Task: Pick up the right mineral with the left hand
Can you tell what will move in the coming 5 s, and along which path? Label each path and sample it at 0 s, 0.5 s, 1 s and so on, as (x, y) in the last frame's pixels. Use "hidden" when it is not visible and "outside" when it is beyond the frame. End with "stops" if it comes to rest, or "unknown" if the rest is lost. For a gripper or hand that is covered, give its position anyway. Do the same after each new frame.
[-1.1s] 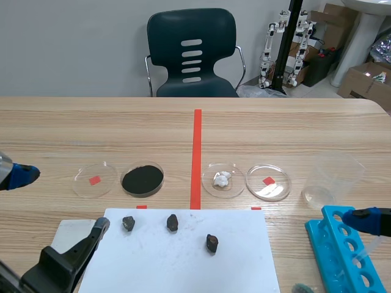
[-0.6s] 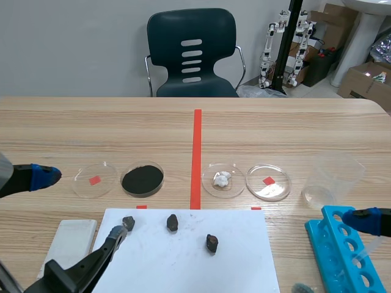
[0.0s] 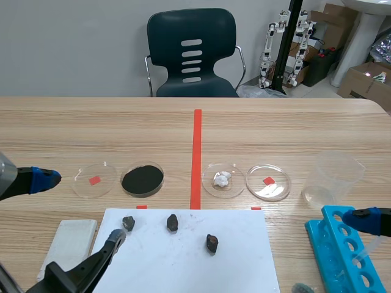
robot's left gripper: (80, 206) (79, 211) (107, 223) (155, 238) (207, 232) (219, 223) (219, 230) (220, 237) (216, 242) stops

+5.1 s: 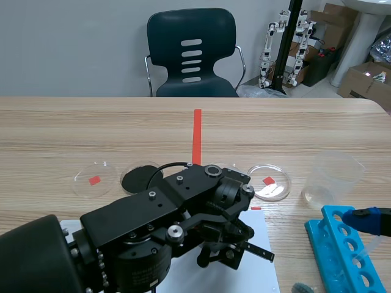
dark brown mineral: hidden hidden hidden hidden (97, 195) (109, 217) stops
robot's left gripper: (215, 242) (216, 242) (188, 212) (122, 186) (98, 200) (108, 222) stops

